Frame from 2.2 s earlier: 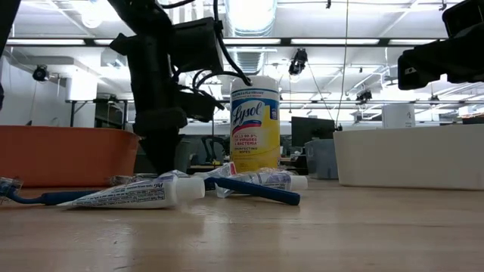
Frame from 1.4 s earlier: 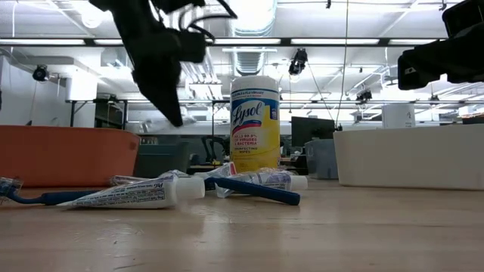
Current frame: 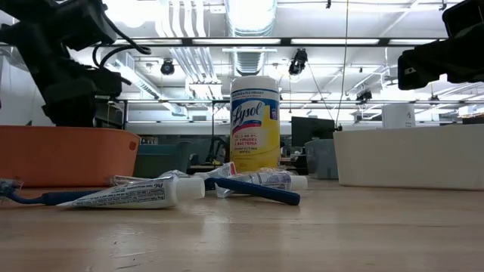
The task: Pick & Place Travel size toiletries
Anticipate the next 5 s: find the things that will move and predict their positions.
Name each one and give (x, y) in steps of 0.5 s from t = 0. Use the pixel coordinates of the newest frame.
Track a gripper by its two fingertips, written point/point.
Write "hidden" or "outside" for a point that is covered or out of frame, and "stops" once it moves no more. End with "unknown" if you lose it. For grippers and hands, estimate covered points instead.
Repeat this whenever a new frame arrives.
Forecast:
orange plastic bin: (67, 156) (67, 156) (67, 156) (61, 155) stops
small clear-wrapped toiletry packet: (136, 181) (136, 181) (136, 181) (134, 181) (131, 181) (131, 181) (131, 181) (131, 181) (147, 181) (164, 181) (169, 179)
robot's left gripper: (94, 152)/(95, 150) (116, 131)/(120, 126) (157, 107)/(159, 101) (138, 141)/(140, 143) (139, 125)/(142, 127) (156, 128)/(158, 126) (147, 155)/(145, 158) (139, 163)/(133, 166) (128, 174)/(126, 175) (161, 178)/(160, 179) (187, 148)/(188, 148)

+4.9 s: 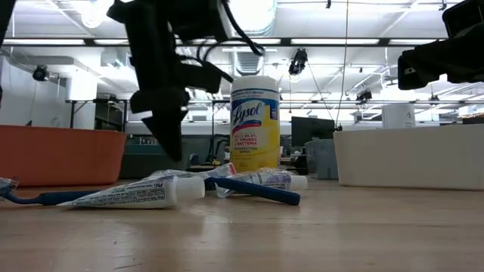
small clear-wrapped toiletry packet: (169, 179) (169, 179) (169, 179) (169, 179) (169, 179) (170, 161) (171, 117) (129, 113) hidden hidden hidden
robot's left gripper: (181, 151)/(181, 151) (194, 160)/(194, 160) (203, 156)/(207, 155) (198, 160)/(203, 161) (187, 180)/(192, 180) (188, 178)/(190, 178) (174, 110)/(175, 108) (128, 99)/(130, 97) (79, 123)/(82, 122) (49, 157)/(54, 157) (56, 152)/(63, 151)

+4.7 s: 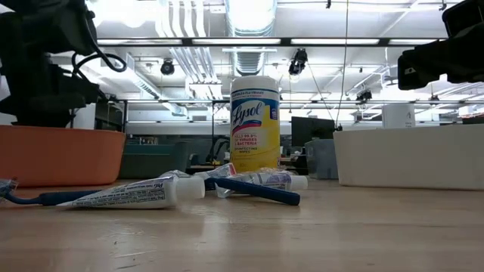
robot's left gripper: (49, 159)/(54, 159) (72, 139)/(78, 137) (123, 104)/(129, 99) (170, 93)/(175, 87) (198, 118)/(205, 116) (215, 123)/(223, 122) (214, 124)/(227, 122) (213, 151)/(225, 155) (210, 171)/(223, 177) (215, 178)/(218, 179) (206, 147)/(208, 147)

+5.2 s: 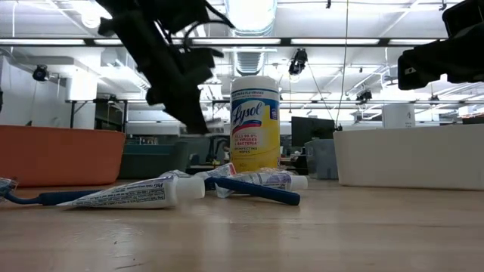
small clear-wrapped toiletry packet: (202, 128) (180, 98) (142, 92) (100, 105) (79, 125) (80, 132) hidden hidden hidden hidden hidden
robot's left gripper: (203, 123)/(204, 123) (179, 89)/(181, 89) (139, 94)/(141, 93) (99, 97)/(101, 96) (69, 138)/(70, 138) (79, 131)/(83, 131) (89, 125)/(97, 123) (127, 101)/(131, 93) (156, 73)/(157, 61) (175, 118)/(173, 115) (90, 152)/(62, 148)

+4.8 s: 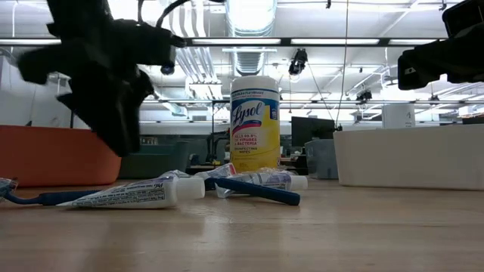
white toothpaste tube: (138, 193) (138, 193) (179, 197) (221, 201) (237, 202) (237, 202) (237, 202) (237, 202) (237, 202) (270, 195) (310, 186)
white toothpaste tube: (265, 182) (265, 182) (278, 182) (291, 183) (296, 183) (296, 183) (296, 183) (296, 183) (296, 183) (291, 183) (285, 183)
blue disposable razor: (55, 195) (47, 196) (111, 195) (175, 194) (200, 194) (200, 194) (200, 194) (200, 194) (200, 194) (211, 193) (225, 190)
blue disposable razor: (242, 187) (242, 187) (256, 184) (270, 180) (276, 179) (278, 179) (278, 179) (274, 179) (272, 179) (280, 179) (290, 178)
shiny printed toiletry packet: (210, 175) (210, 175) (222, 176) (234, 177) (238, 178) (239, 178) (241, 178) (243, 177) (244, 177) (242, 178) (240, 179)
robot's left gripper: (136, 139)/(124, 141) (32, 184)/(1, 185) (181, 165)/(176, 164) (274, 145)/(277, 144) (229, 113)/(231, 112) (216, 164)/(219, 165) (272, 150)/(276, 150) (253, 70)/(253, 67) (150, 93)/(143, 89) (226, 174)/(226, 174) (287, 156)/(287, 156)

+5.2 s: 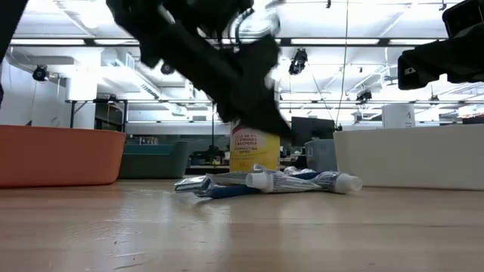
robot's left gripper: (298, 117)/(298, 117) (250, 35)/(250, 35) (159, 20)/(159, 20) (119, 31)/(119, 31) (100, 32)/(100, 32) (94, 50)/(93, 50) (94, 55)/(93, 55) stops
robot's right gripper: (414, 52)/(405, 56) (413, 55)/(406, 58) (414, 57)/(405, 61) (413, 58)/(406, 60) (413, 54)/(405, 58) (412, 23)/(404, 29) (397, 5)/(389, 11) (310, 30)/(305, 36) (253, 92)/(251, 97) (243, 156)/(237, 156) (251, 180)/(247, 178)

